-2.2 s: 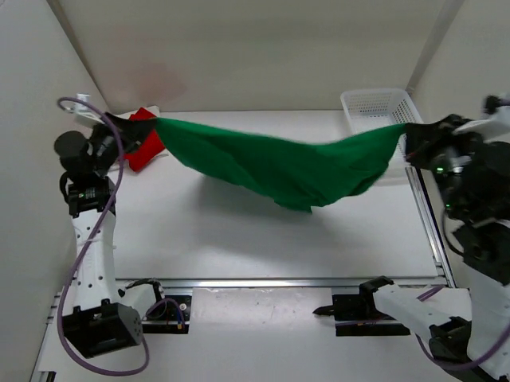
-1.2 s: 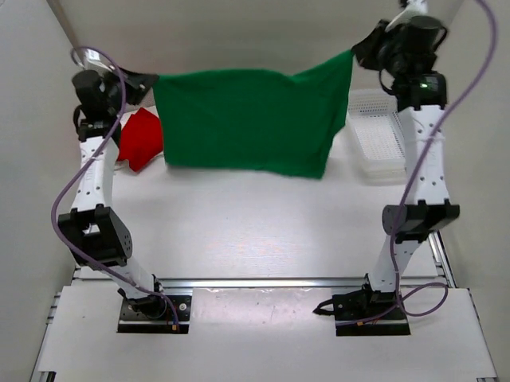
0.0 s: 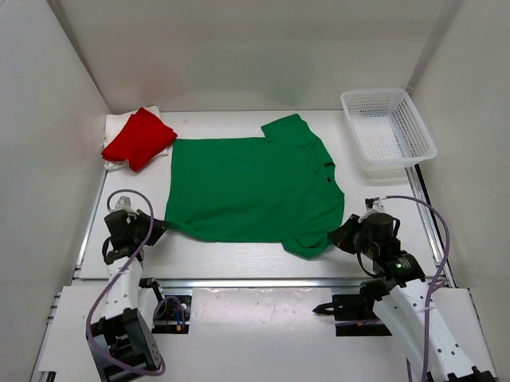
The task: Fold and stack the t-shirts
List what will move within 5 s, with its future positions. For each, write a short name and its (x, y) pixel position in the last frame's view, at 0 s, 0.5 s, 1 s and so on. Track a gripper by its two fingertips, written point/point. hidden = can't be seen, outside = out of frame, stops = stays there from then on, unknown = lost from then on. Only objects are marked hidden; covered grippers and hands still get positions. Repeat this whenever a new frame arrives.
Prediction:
green t-shirt: (258, 188) (257, 181) (257, 174) (257, 170) (257, 170) (257, 170) (256, 170) (254, 169) (253, 170) (256, 171) (258, 176)
robot's left gripper: (169, 223)/(169, 223) (170, 204)/(170, 204) (167, 192)/(167, 192) (165, 189)/(168, 183) (176, 209)/(180, 202) (171, 218)/(176, 210) (173, 210)/(173, 210) (166, 208)/(166, 208) (167, 203)/(168, 201) (208, 198)/(210, 197) (209, 205)/(210, 204)
robot's right gripper: (329, 235)/(330, 236) (335, 208)/(336, 208) (330, 166)/(331, 167) (322, 147)/(329, 150) (332, 190)/(337, 193) (341, 201)/(348, 204) (341, 199)/(342, 199) (342, 187)/(346, 190) (326, 189)/(328, 190) (338, 206)/(340, 207) (304, 203)/(306, 204)

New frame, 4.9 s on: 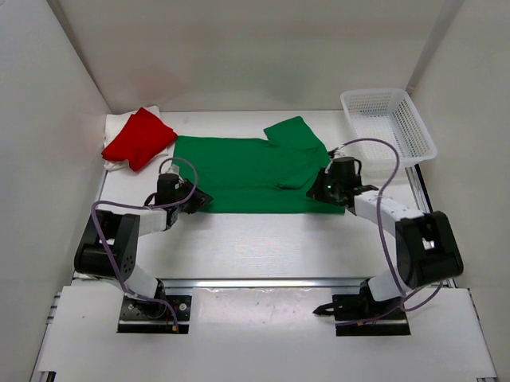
green t-shirt: (258, 172) (257, 191) (262, 195) (261, 195) (260, 194) (259, 194) (259, 194) (259, 194) (260, 198) stops
robot's left gripper: (210, 199)/(211, 198) (202, 228)/(204, 226) (209, 216)/(213, 214) (219, 224)/(224, 222) (218, 225)/(222, 224) (198, 231)/(201, 228) (201, 232)/(204, 229) (219, 225)/(223, 223) (211, 234)/(214, 232) (220, 168)/(222, 167) (179, 170)/(185, 165)
robot's right gripper: (308, 194)/(310, 194) (311, 226)/(313, 226) (306, 213)/(310, 214) (297, 213)/(303, 215) (298, 209)/(303, 210) (297, 209)/(303, 210) (290, 187)/(292, 187) (293, 202)/(296, 202) (306, 234)/(309, 234) (308, 209)/(311, 210) (300, 229)/(302, 229)

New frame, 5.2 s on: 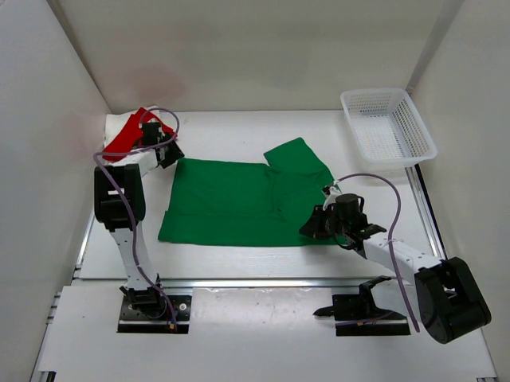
green t-shirt: (259, 201) (259, 201) (259, 201) (259, 201) (259, 201) (259, 201) (258, 205) (257, 210) (257, 214) stops
robot's left gripper: (175, 161)/(183, 156) (181, 156)/(186, 154) (183, 159)/(183, 159) (182, 159)/(182, 159) (185, 157)/(185, 157) (185, 156)/(185, 156) (184, 163)/(184, 163) (171, 173)/(171, 173) (170, 174)/(170, 174) (170, 212)/(172, 208) (200, 194)/(204, 192)
robot's right gripper: (299, 231)/(301, 231) (298, 230)/(300, 230) (302, 211)/(305, 212) (304, 169)/(312, 171) (301, 138)/(310, 140) (299, 140)/(302, 141) (309, 137)/(310, 137) (329, 170)/(331, 171) (336, 187)/(338, 187) (335, 228)/(338, 228) (310, 198)/(312, 199)

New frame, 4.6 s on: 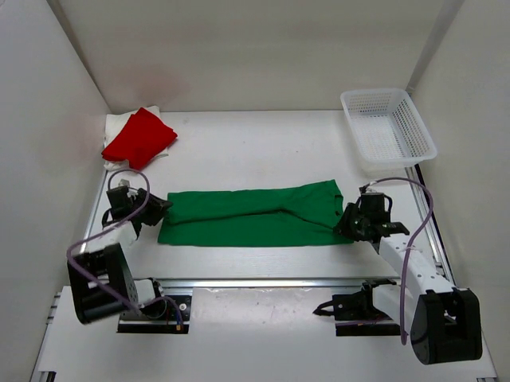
robot's left gripper: (167, 209)/(171, 203) (210, 202)/(214, 200) (211, 228)/(214, 226) (213, 224)/(216, 222) (216, 215)/(219, 214) (214, 215)/(216, 213) (254, 220)/(257, 219) (282, 242)/(289, 241) (291, 241)/(295, 240) (290, 244)/(290, 244) (281, 246)/(290, 243)
robot's right gripper: (335, 229)/(340, 231) (301, 193)/(306, 194) (293, 197)/(295, 197) (293, 224)/(295, 224) (298, 225)/(303, 226) (313, 239)/(314, 239) (324, 232)/(327, 233) (324, 217)/(328, 218) (325, 215)/(329, 216) (330, 224)/(334, 226) (333, 226)/(337, 228)

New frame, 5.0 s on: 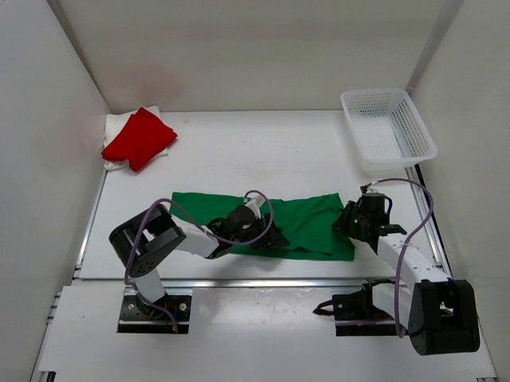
green t-shirt: (260, 226) (260, 226) (250, 225) (245, 224) (244, 209) (245, 194) (248, 181) (248, 181) (263, 189) (271, 193) (270, 195)
robot's left gripper: (280, 245)/(289, 243) (235, 202)/(242, 197) (202, 210)/(205, 203) (206, 197)/(211, 189) (228, 216)/(234, 212) (217, 220)/(224, 216) (209, 222)/(218, 218) (207, 220)/(216, 217) (213, 224)/(223, 222) (224, 248)/(237, 248) (235, 254)/(236, 254)
robot's right gripper: (333, 225)/(338, 227) (333, 205)/(339, 208) (338, 201)/(339, 202) (325, 190)/(328, 191) (297, 211)/(298, 212) (275, 144)/(279, 144) (248, 216)/(255, 215) (227, 223)/(233, 223) (267, 226)/(268, 227) (297, 251)/(306, 253) (288, 266)/(292, 267)

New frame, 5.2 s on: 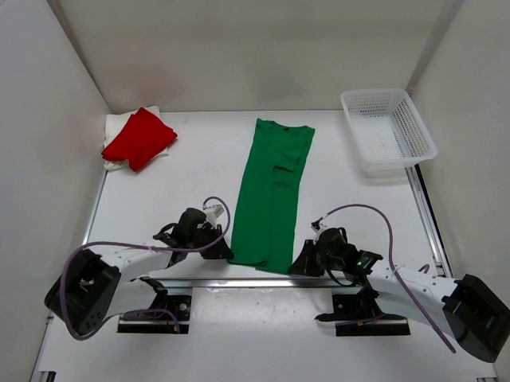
green t-shirt: (270, 196) (272, 191) (275, 178) (275, 174) (275, 174) (273, 176) (261, 197) (261, 197) (261, 202) (260, 203) (259, 198)
robot's left gripper: (233, 255)/(233, 255) (233, 248)/(233, 248) (249, 187)/(249, 187) (250, 176)/(250, 176) (241, 174)/(243, 173) (246, 212)/(246, 212) (232, 230)/(245, 227) (234, 250)/(243, 249) (240, 247)/(240, 247) (225, 259)/(225, 259) (226, 195)/(226, 195)
robot's right gripper: (288, 271)/(290, 271) (295, 254)/(296, 255) (306, 200)/(308, 200) (304, 182)/(305, 183) (303, 177)/(309, 179) (286, 218)/(287, 218) (297, 232)/(301, 232) (299, 240)/(308, 241) (297, 240)/(299, 240) (289, 263)/(291, 262) (293, 192)/(294, 192)

